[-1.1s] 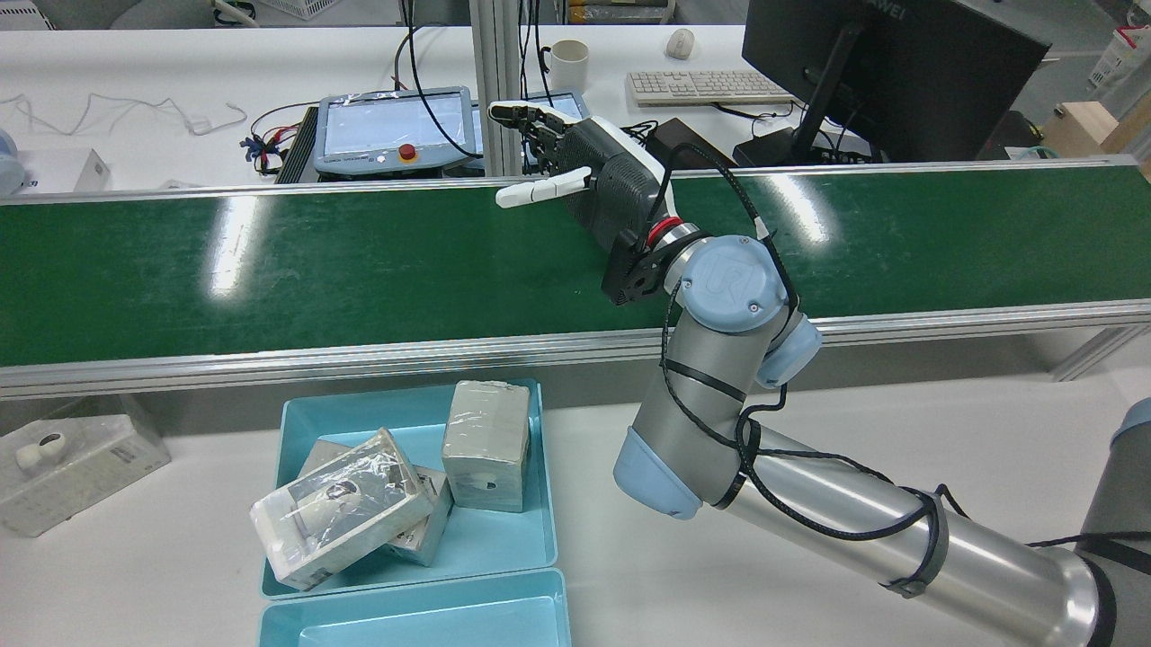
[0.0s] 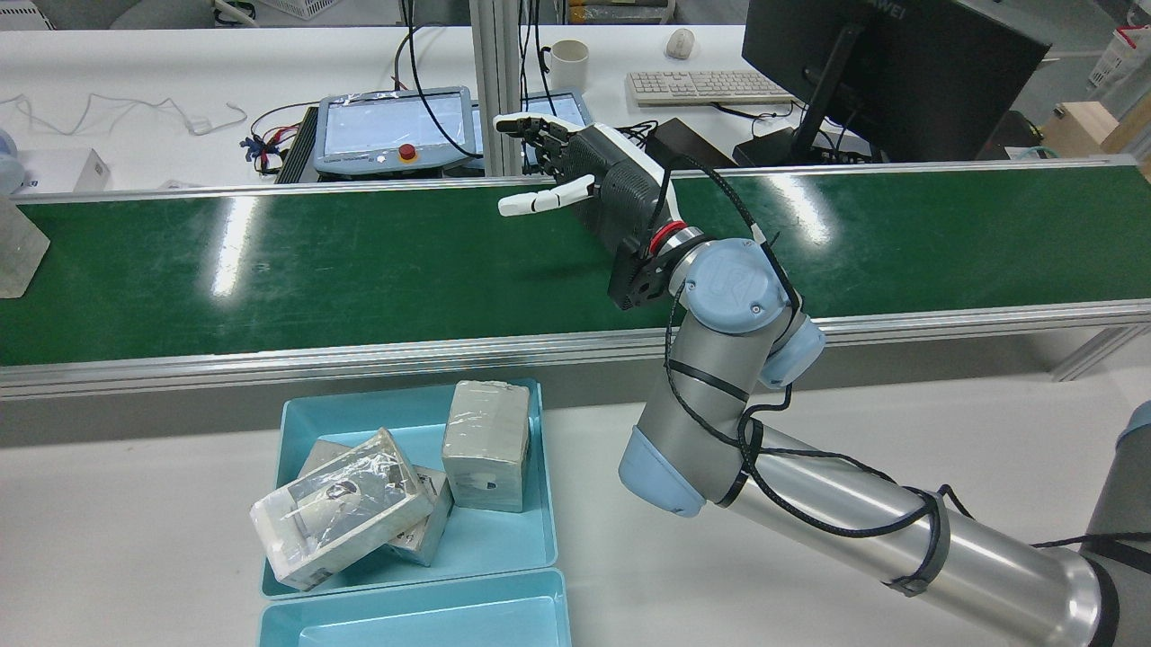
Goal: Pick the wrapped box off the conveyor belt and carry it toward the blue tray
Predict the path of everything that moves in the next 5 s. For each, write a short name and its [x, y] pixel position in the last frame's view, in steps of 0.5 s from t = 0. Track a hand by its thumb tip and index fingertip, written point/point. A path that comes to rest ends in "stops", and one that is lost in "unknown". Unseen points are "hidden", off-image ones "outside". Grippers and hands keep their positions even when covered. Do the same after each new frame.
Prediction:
white plastic-wrapped box: [0, 223] [31, 218] [61, 214] [99, 210] [187, 207] [232, 203] [304, 200] [363, 198] [407, 196] [457, 197] [508, 197]
five-fingered robot hand: [502, 207]/[496, 119] [504, 208]/[500, 120] [505, 208]/[504, 122] [507, 208]/[504, 122] [511, 210]/[507, 124] [511, 210]/[507, 124] [514, 216]/[509, 125] [511, 217]/[505, 129] [511, 222]/[507, 132] [515, 225]/[514, 134] [521, 229]/[522, 134]

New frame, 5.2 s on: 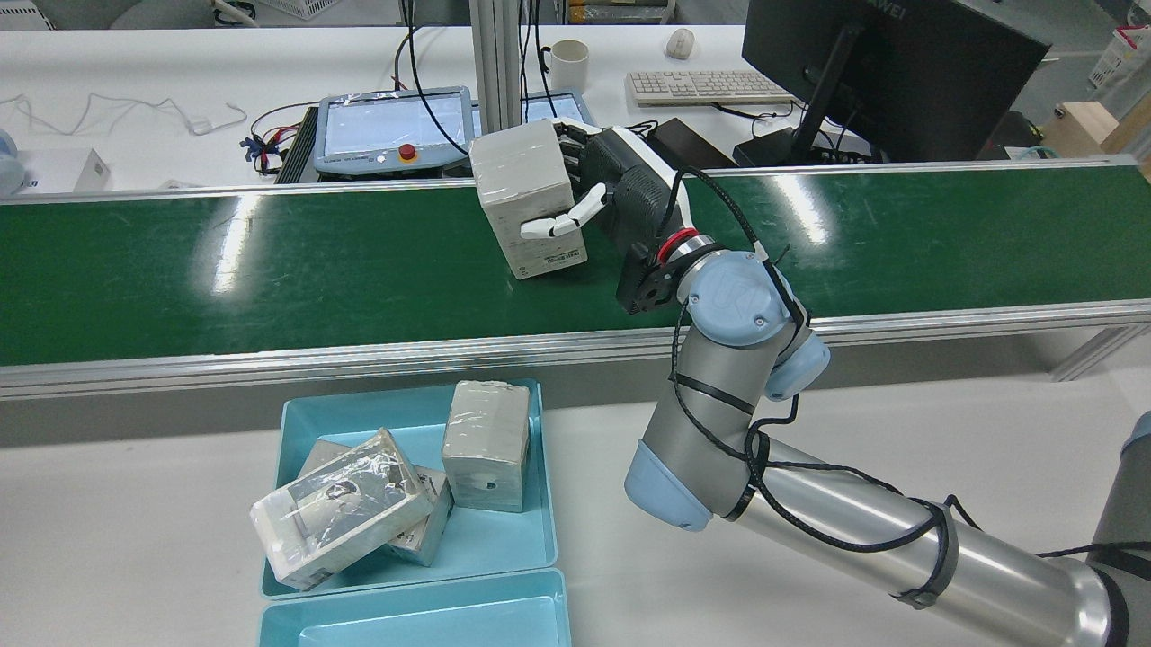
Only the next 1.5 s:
white plastic-wrapped box: [529, 198] [506, 228] [436, 362] [383, 398]
five-fingered robot hand: [523, 230]/[525, 135] [511, 267]/[522, 148] [456, 407]/[437, 277] [399, 412]/[359, 322]

